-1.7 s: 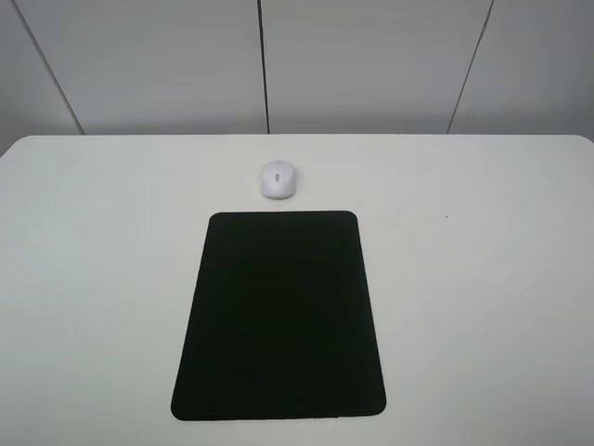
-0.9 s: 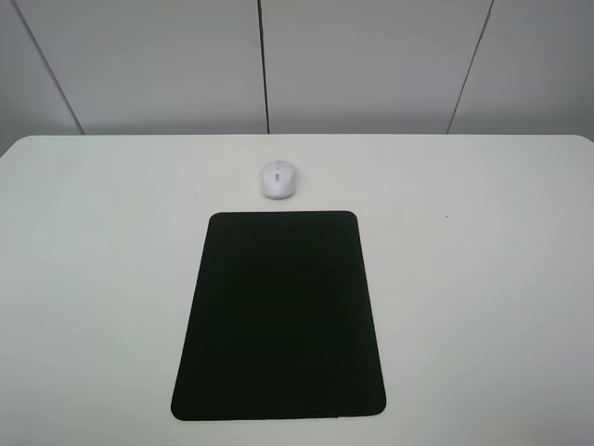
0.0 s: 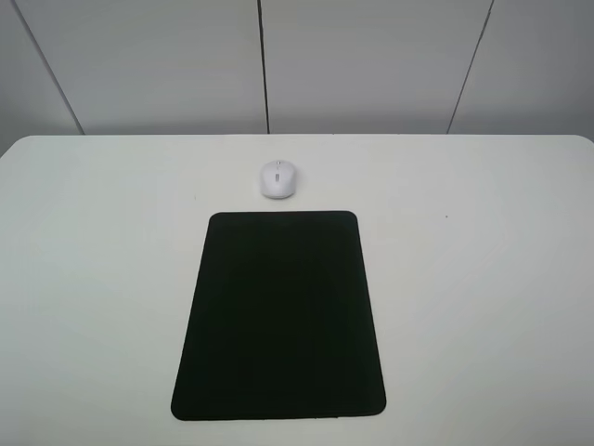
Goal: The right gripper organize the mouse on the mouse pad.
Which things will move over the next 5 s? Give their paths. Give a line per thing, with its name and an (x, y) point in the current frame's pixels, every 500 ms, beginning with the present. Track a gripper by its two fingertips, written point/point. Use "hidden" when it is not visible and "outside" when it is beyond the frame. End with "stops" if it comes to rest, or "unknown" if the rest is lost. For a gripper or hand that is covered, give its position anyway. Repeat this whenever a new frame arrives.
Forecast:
right gripper: outside outside outside outside (373, 159)/(439, 147) (336, 160)/(398, 151) (291, 160)/(349, 155) (262, 163)/(316, 160) (252, 168)/(305, 165) (249, 178)/(301, 176) (250, 181)/(302, 178)

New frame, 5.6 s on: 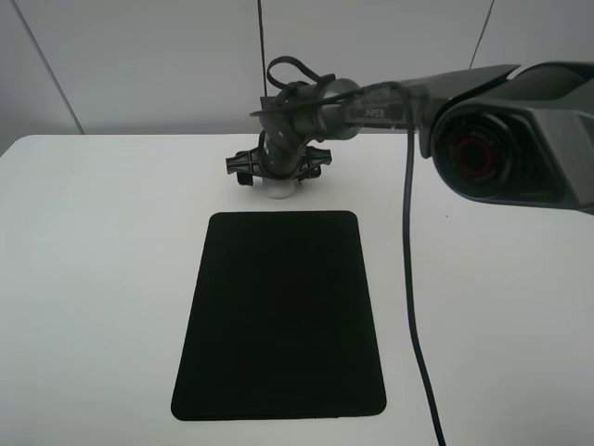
white computer mouse: (278, 179) (278, 180) (278, 180) (278, 179) (285, 171) (293, 205) (289, 237) (276, 249) (277, 255) (279, 259) (281, 259)
right gripper: (251, 185)/(303, 181) (256, 185)/(299, 183) (260, 185)/(296, 183) (260, 184)/(297, 181) (265, 179)/(305, 173) (270, 212)/(315, 206) (264, 243)/(313, 237) (252, 255)/(301, 251) (253, 262)/(302, 256) (255, 266)/(303, 261) (258, 267)/(305, 261)

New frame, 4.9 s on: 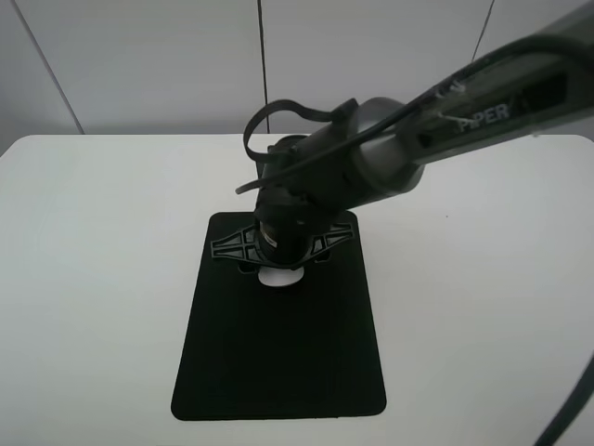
white computer mouse: (280, 257) (284, 265) (287, 272) stops
right gripper: (257, 265)/(304, 259) (261, 272)/(307, 266) (264, 279)/(311, 272) (260, 279)/(319, 271) (255, 266)/(334, 254) (275, 218)/(361, 209) (355, 195)/(418, 187) (458, 200)/(524, 203) outside outside outside

